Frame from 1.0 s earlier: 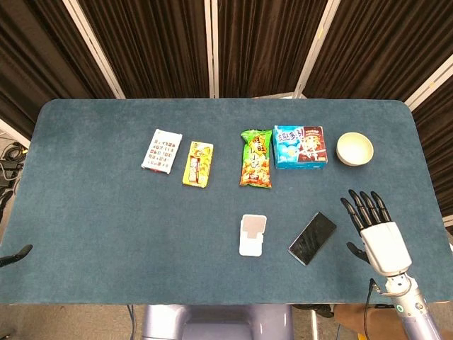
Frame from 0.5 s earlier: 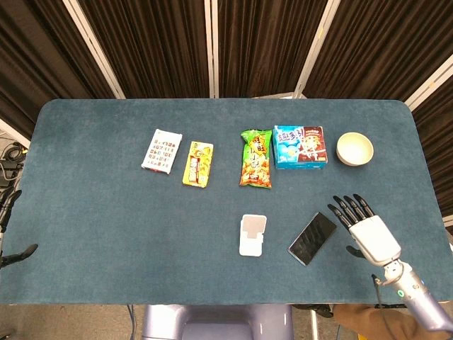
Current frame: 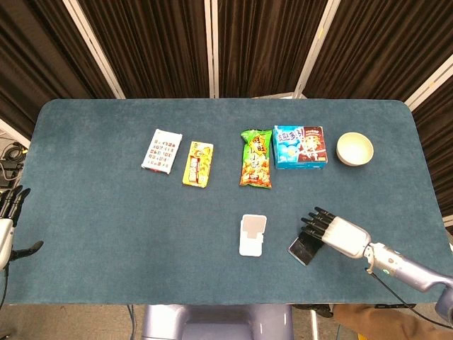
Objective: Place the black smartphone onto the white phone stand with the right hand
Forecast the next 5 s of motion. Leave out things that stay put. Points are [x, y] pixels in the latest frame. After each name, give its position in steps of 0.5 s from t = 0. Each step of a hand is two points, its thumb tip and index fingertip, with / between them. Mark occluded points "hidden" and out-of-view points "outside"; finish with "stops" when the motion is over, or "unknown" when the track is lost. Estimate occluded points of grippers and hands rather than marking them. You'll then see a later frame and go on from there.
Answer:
black smartphone: [312, 239] [312, 239] [312, 239] [314, 241] [319, 236] [321, 221] [293, 218] [268, 211] [256, 213] [254, 215] [252, 218]
left robot hand: [42, 242]/[30, 189] [43, 242]/[30, 188] [44, 242]/[32, 189] [44, 242]/[32, 189] [44, 242]/[33, 189] [42, 242]/[29, 189] [40, 241]/[26, 188] [37, 238]/[22, 186] stops
right robot hand: [325, 244]/[302, 229] [317, 247]/[292, 231] [315, 248]/[289, 234] [317, 250]/[290, 237] [323, 246]/[299, 234] [331, 227]/[299, 224] [309, 219]/[271, 223] [283, 211]/[246, 214] [272, 211]/[234, 215] [269, 213]/[232, 216] [267, 216]/[229, 218]

